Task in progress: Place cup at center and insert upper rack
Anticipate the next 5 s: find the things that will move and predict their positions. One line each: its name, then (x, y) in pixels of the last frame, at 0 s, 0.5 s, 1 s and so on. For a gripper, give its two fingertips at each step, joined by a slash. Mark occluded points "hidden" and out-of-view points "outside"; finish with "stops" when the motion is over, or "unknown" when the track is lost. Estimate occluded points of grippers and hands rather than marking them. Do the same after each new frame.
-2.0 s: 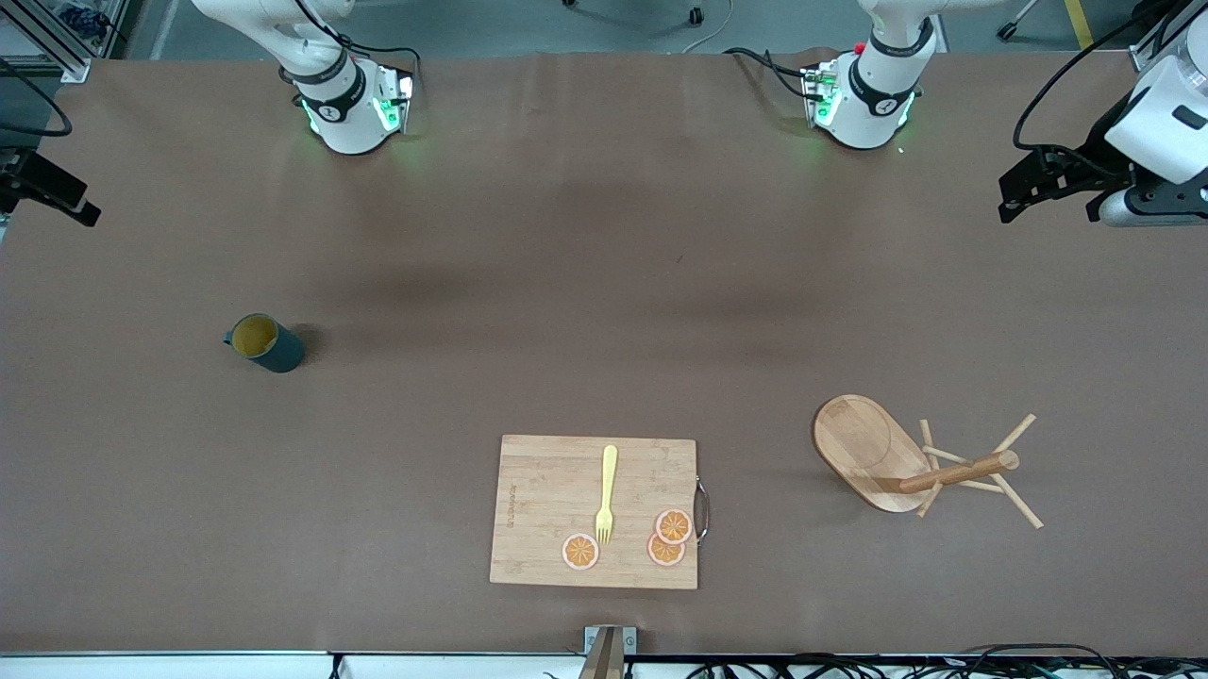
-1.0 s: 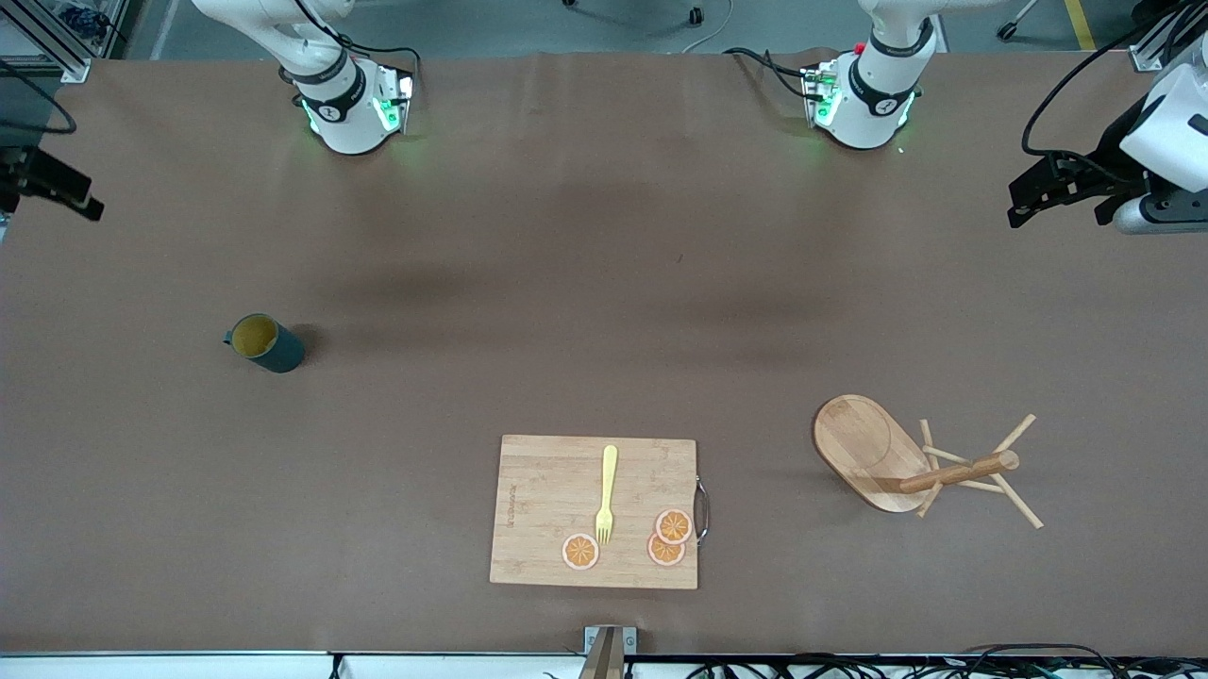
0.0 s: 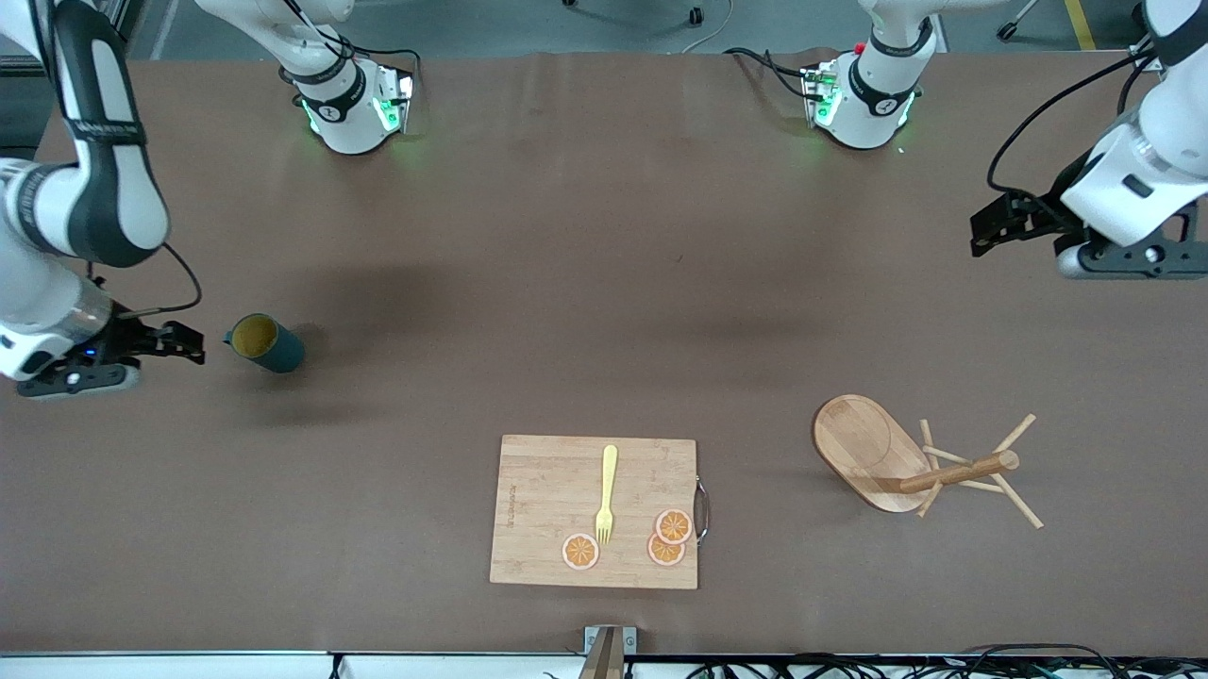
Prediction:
teal mug with yellow inside: (266, 343) (266, 343) (267, 344) (269, 345) (334, 345) (481, 317) (549, 315) (595, 317) (608, 319) stops
robot's left gripper: (975, 251)/(1052, 252) (972, 264)/(1047, 259) (980, 266)/(1053, 260) (987, 268)/(1061, 260) (989, 269)/(1062, 261) (997, 270)/(1069, 261) (1010, 281)/(1079, 270) (996, 292)/(1063, 280) (991, 293)/(1057, 281) (914, 285)/(980, 276) (795, 276)/(855, 253)
robot's right gripper: (141, 368)/(200, 359) (192, 361)/(244, 344) (206, 359)/(253, 339) (235, 360)/(251, 353) (309, 355)/(311, 354) (458, 319)/(460, 319) (539, 302)/(541, 302) (574, 318)/(576, 318) (593, 320)/(596, 320) (583, 321)/(611, 318) (557, 311)/(613, 306)

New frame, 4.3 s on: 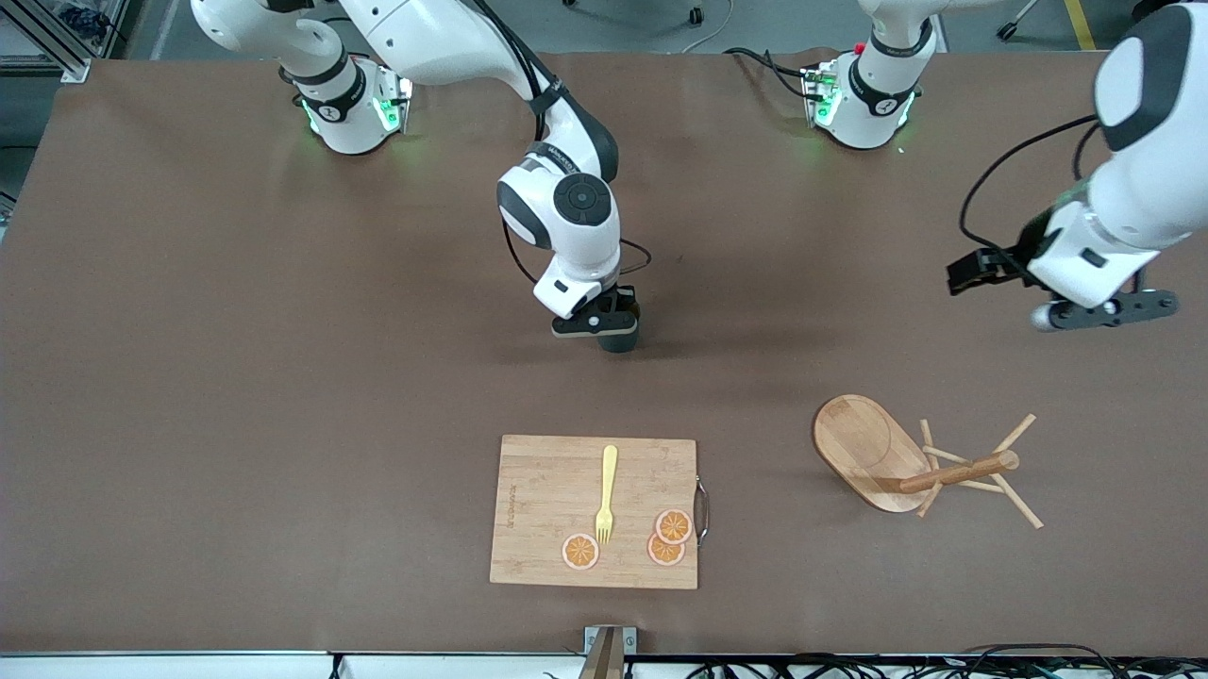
teal mug with yellow inside: (615, 321) (615, 321) (615, 321) (615, 321) (615, 321) (615, 321) (615, 321) (615, 321) (616, 321) (617, 321) (647, 332)
robot's left gripper: (955, 289)/(1022, 281) (836, 279)/(899, 263) (739, 272)/(792, 241) (637, 266)/(680, 229) (587, 272)/(619, 238) (575, 289)/(600, 260) (578, 302)/(599, 280) (582, 308)/(601, 290) (585, 312)/(602, 296) (593, 309)/(600, 302) (588, 311)/(596, 304)
robot's right gripper: (589, 320)/(603, 319) (573, 310)/(624, 307) (457, 340)/(518, 342) (247, 360)/(311, 360) (115, 330)/(186, 333) (77, 326)/(149, 330) (56, 322)/(131, 327) (41, 286)/(117, 289) (28, 244)/(104, 248) (15, 210)/(93, 214) (19, 202)/(98, 204)

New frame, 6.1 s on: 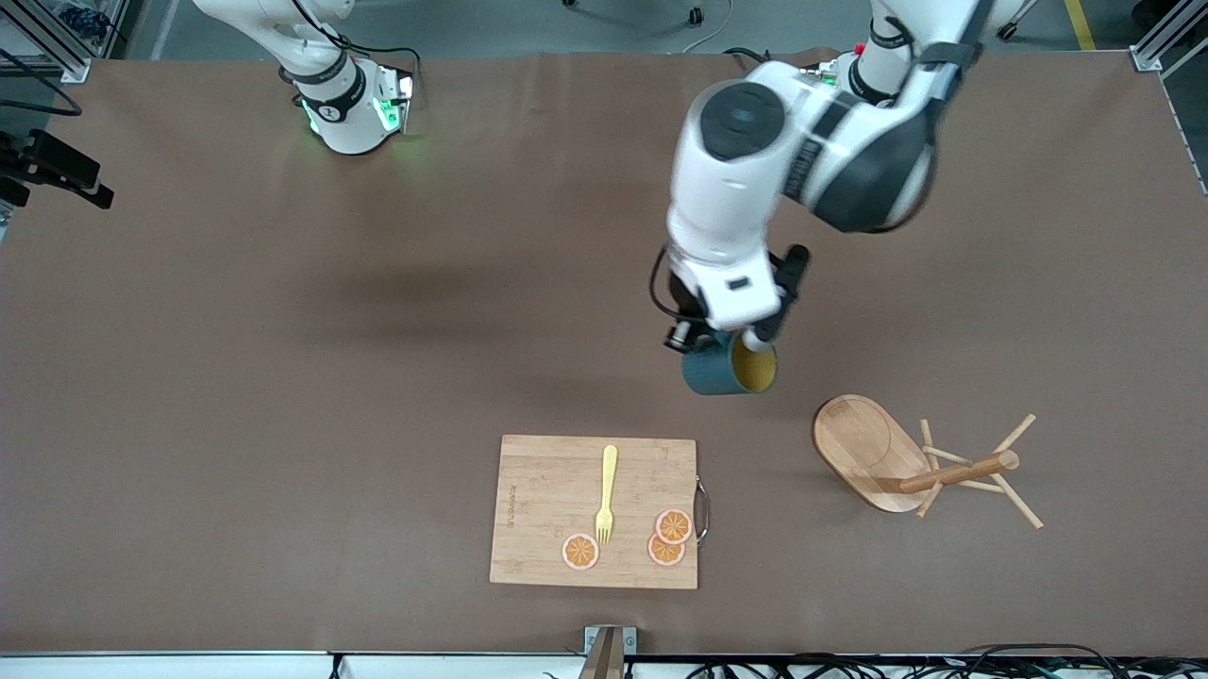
teal mug with yellow inside: (729, 364) (801, 399) (861, 428) (872, 438) (896, 444) (914, 446) (925, 448) stops
robot's left gripper: (683, 344)/(689, 332) (777, 385)/(781, 371) (856, 414)/(856, 400) (874, 430)/(873, 415) (896, 434)/(894, 418) (918, 438)/(915, 423) (939, 436)/(936, 422) (943, 441)/(939, 426) (960, 448)/(948, 398) (998, 390)/(996, 335) (995, 326)/(1050, 295)
robot's right gripper: (29, 199)/(107, 201) (30, 200)/(108, 202) (15, 184)/(95, 186) (16, 171)/(97, 172) (22, 166)/(102, 167) (22, 166)/(103, 167) stops

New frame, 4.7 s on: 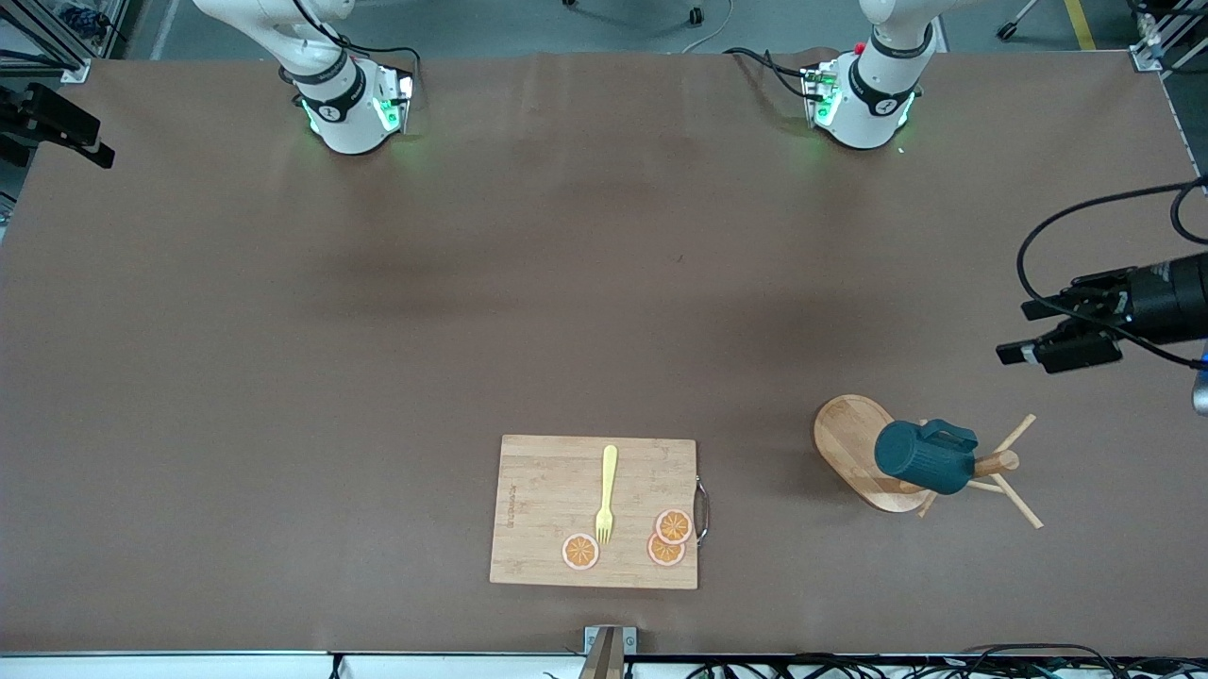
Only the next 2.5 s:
robot's left gripper: (1000, 354)/(1024, 313) (1001, 301)/(1068, 276) (1026, 254)/(1104, 235) (1038, 231)/(1115, 220) (1013, 206)/(1093, 201) (988, 191)/(1069, 192)

